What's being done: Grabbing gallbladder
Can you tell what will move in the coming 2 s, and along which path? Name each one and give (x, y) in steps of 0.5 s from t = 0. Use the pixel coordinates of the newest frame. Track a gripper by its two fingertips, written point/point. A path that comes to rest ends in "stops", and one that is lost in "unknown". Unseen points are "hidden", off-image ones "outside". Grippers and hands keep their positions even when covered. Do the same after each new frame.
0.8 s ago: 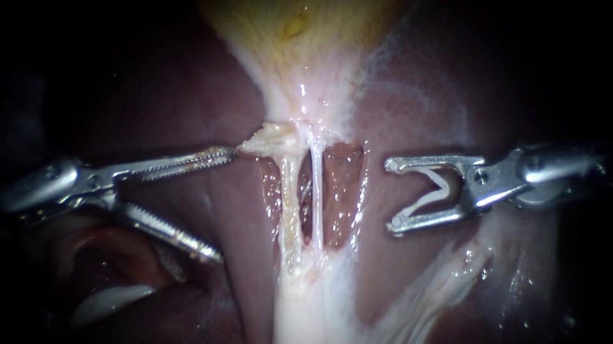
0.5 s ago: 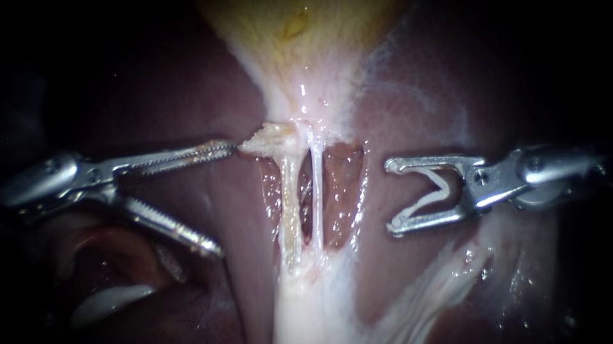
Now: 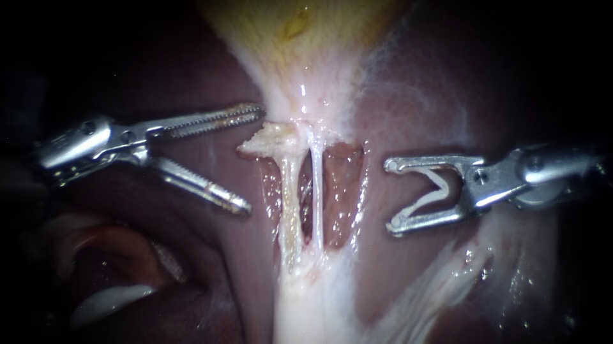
left gripper: (263, 112)/(249, 210) (270, 123)/(263, 180) (276, 134)/(276, 149) (271, 143)/(271, 149) (245, 130)/(245, 139)

